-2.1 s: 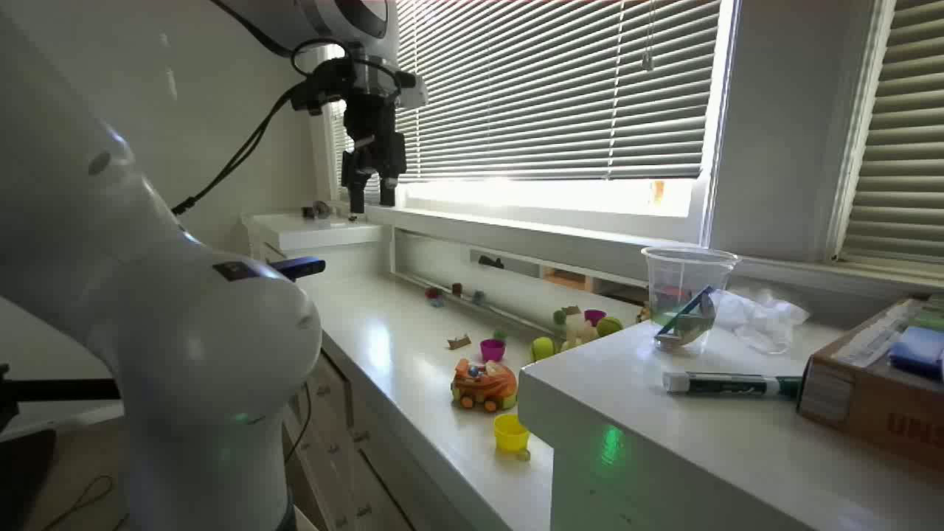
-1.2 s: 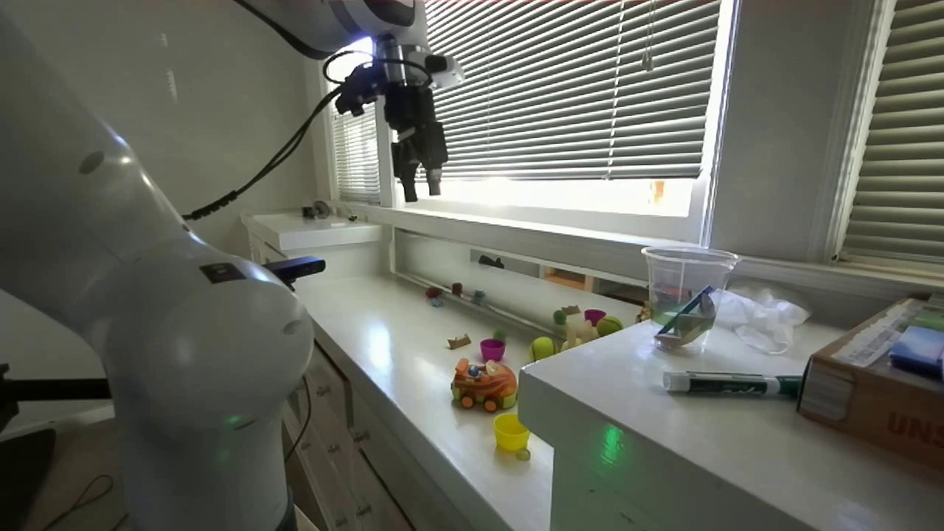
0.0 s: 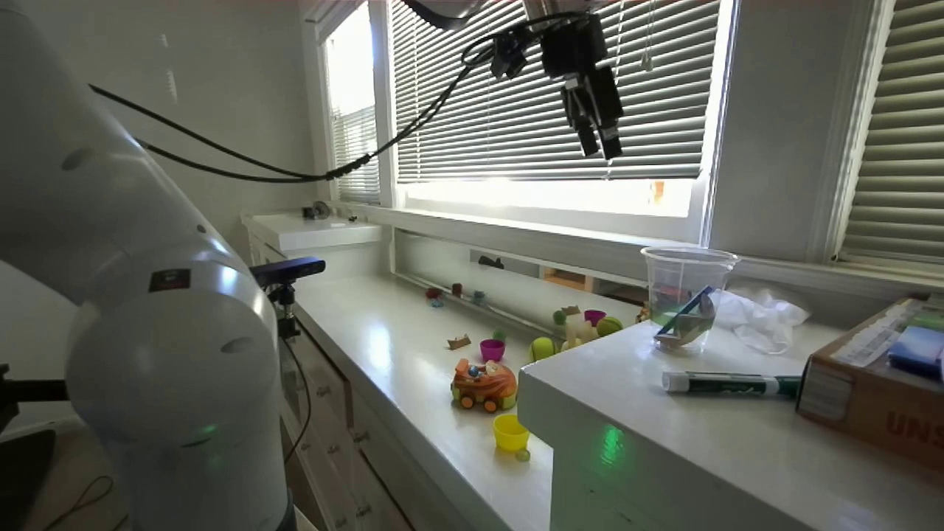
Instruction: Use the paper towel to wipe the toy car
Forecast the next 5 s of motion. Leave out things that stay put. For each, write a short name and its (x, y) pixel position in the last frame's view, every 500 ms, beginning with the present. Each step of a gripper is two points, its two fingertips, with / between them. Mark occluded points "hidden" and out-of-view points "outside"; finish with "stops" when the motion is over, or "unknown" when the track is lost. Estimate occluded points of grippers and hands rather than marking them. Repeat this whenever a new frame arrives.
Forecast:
white paper towel: (757, 319) (757, 319) (757, 319) (757, 319) (757, 319) (757, 319) (757, 319) (757, 319) (756, 317) (752, 307) (723, 276)
gripper: (616, 156)/(595, 154) (632, 164)/(610, 160) (661, 186)/(637, 178) (723, 206)/(696, 196) (754, 239)/(729, 223) (764, 275)/(740, 256) (769, 303)/(746, 283) (773, 321)/(750, 300) (766, 327)/(750, 313) (755, 318)/(753, 315) (726, 273)/(725, 273)

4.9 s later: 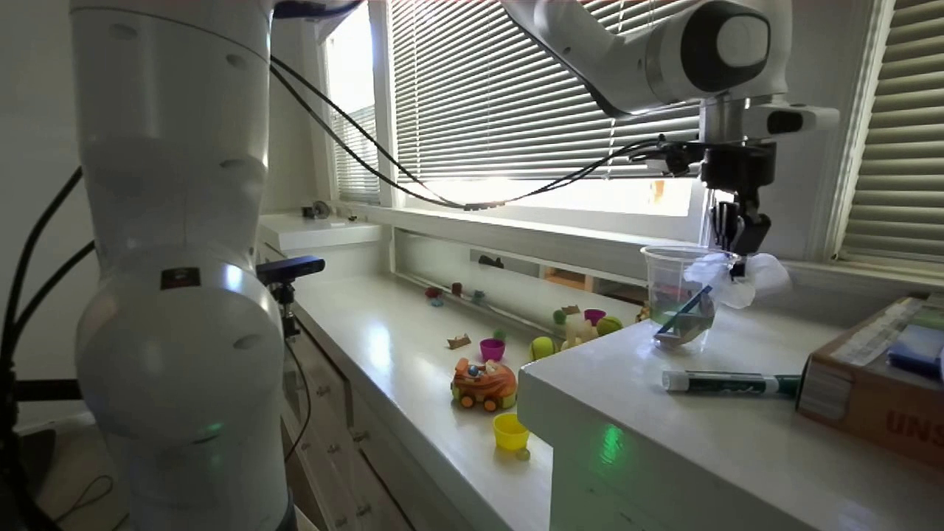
white paper towel: (736, 277) (639, 266) (565, 291) (524, 331) (500, 368) (497, 374) (499, 369) (499, 370) (499, 370) (502, 373) (491, 385)
gripper: (735, 279)/(734, 279) (642, 260)/(641, 259) (561, 282)/(560, 282) (530, 329)/(529, 329) (501, 368)/(501, 367) (495, 372)/(494, 371) (502, 364)/(501, 363) (490, 377)/(489, 376) (501, 368)/(501, 367) (499, 375)/(498, 375) (492, 386)/(491, 385)

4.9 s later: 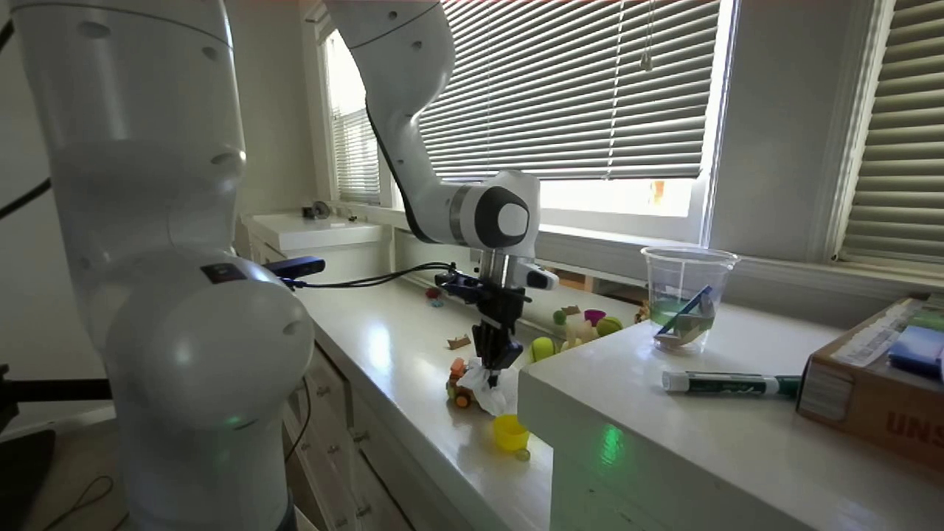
white paper towel: (490, 386) (502, 373) (499, 379) (494, 386) (501, 370) (499, 366) (500, 384) (500, 376) (499, 363) (503, 381) (509, 364)
gripper: (491, 387)/(490, 386) (503, 368)/(502, 367) (496, 376)/(496, 375) (494, 389)/(493, 388) (500, 370)/(499, 369) (497, 365)/(497, 365) (501, 386)/(501, 386) (499, 375)/(498, 374) (495, 358)/(494, 357) (505, 381)/(505, 380) (508, 372)/(507, 371)

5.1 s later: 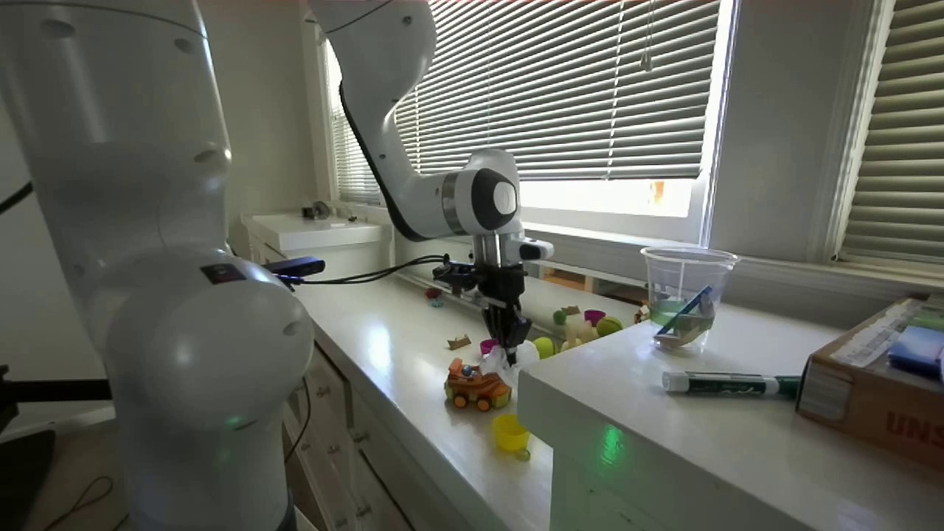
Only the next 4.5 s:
white paper towel: (510, 361) (562, 284) (637, 245) (708, 251) (753, 287) (756, 303) stops
gripper: (511, 363)/(510, 363) (554, 284)/(554, 284) (630, 230)/(629, 230) (695, 244)/(695, 244) (726, 277)/(727, 277) (739, 299)/(740, 299) (743, 308)/(745, 306) (738, 263)/(736, 257) (690, 207)/(667, 209) (625, 210)/(590, 212)

